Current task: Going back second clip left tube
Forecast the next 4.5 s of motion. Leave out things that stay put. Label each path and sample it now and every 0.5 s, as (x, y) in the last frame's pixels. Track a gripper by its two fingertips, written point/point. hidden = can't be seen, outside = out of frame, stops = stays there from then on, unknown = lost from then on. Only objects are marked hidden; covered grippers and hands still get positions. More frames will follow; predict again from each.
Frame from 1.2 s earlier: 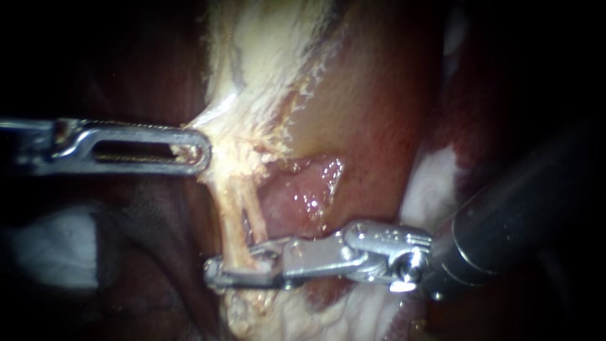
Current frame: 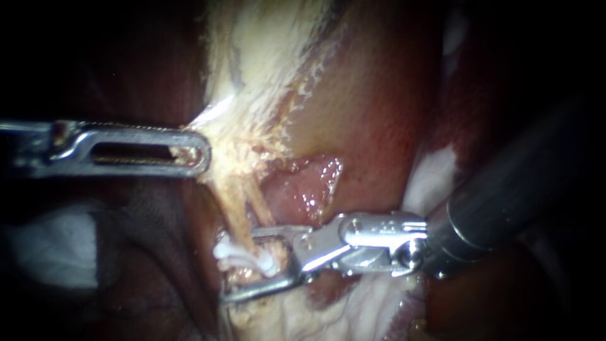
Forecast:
white surgical clip: (245, 258) (249, 262) (253, 267) (245, 268) (244, 264) (247, 266) (253, 268) (260, 269) (269, 270) (276, 271)
pale gallbladder with two tubes: (259, 108) (260, 108) (260, 109) (259, 109) (259, 109) (261, 110) (265, 112) (269, 113) (282, 114) (294, 115)
left gripper: (210, 156)/(206, 148) (210, 157)/(206, 148) (209, 157)/(206, 149) (210, 157)/(206, 149) (210, 158)/(206, 149) (214, 160)/(210, 152) (225, 165)/(221, 157) (236, 170)/(232, 162) (260, 168)/(257, 160) (280, 164)/(276, 156)
right gripper: (225, 233)/(222, 297) (232, 235)/(231, 302) (239, 236)/(241, 306) (229, 244)/(226, 313) (237, 236)/(235, 304) (269, 223)/(271, 293) (315, 202)/(320, 276) (360, 182)/(369, 259) (379, 174)/(389, 252) (380, 174)/(389, 253)

